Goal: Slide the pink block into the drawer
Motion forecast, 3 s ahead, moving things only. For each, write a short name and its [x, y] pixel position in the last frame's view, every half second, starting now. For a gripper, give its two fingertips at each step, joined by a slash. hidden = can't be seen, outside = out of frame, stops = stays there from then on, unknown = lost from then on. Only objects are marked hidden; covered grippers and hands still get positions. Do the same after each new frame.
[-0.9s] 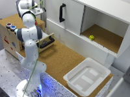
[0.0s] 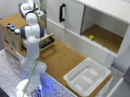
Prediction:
gripper: [35, 17]/[30, 19] [34, 18]/[33, 19] [35, 20]/[35, 20] [36, 21]/[36, 21] [38, 22]/[37, 22] [38, 22]/[38, 22] [41, 21]/[36, 21]

